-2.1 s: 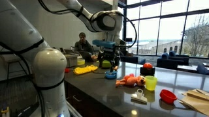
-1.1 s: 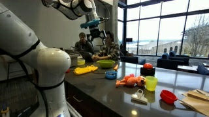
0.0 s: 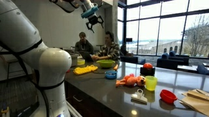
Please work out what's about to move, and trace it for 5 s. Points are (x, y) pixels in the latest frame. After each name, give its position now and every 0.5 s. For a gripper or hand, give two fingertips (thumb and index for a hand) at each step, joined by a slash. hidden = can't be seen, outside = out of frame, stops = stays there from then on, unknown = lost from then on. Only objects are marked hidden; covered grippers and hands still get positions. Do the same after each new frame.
robot gripper: (94, 33)/(103, 29) (99, 39)/(106, 34) (102, 49)/(109, 46) (99, 50)/(107, 48) (94, 48)/(102, 48) (94, 48)/(102, 48) (96, 46)/(104, 45) (99, 48)/(106, 46) (101, 52)/(108, 50) (102, 56)/(109, 54) (102, 58)/(110, 57)

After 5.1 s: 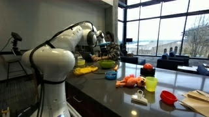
robot gripper: (102, 59)/(110, 58) (102, 60)/(110, 59) (103, 61)/(110, 60) (103, 62)/(111, 61) (103, 63)/(111, 62) (103, 65)/(111, 63) (104, 64)/(112, 62) (105, 63)/(112, 61) (105, 63)/(113, 61) (105, 65)/(113, 63) (106, 65)/(112, 63)

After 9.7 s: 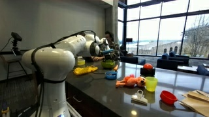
robot gripper: (105, 64)/(113, 63) (105, 64)/(113, 63) (105, 64)/(112, 63) (106, 64)/(109, 64) (106, 64)/(109, 63) (106, 63)/(109, 62) (105, 61)/(110, 60) (104, 60)/(111, 59) (105, 60)/(113, 58) (109, 60)/(117, 58) (109, 60)/(117, 58)

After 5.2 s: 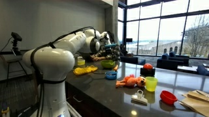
robot gripper: (109, 59)/(117, 58) (106, 61)/(114, 60) (104, 61)/(113, 62) (103, 62)/(111, 63) (103, 63)/(111, 63) (103, 63)/(111, 64) (103, 63)/(111, 64) (104, 63)/(112, 64) stops

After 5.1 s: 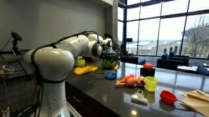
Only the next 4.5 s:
robot gripper: (104, 64)/(112, 65) (107, 63)/(109, 64) (108, 63)/(110, 64) (109, 63)/(112, 63) (110, 62)/(114, 61) (109, 62)/(116, 60) (108, 62)/(115, 60) (107, 63)/(115, 61) stops
hand (holding controller) on the left: (8, 70)/(14, 73) (7, 69)/(13, 73) (5, 67)/(11, 70) (4, 62)/(10, 64) (3, 59)/(8, 60) (3, 62)/(7, 65) (4, 62)/(8, 65) (4, 61)/(10, 64) (4, 62)/(10, 65) (6, 65)/(12, 67)

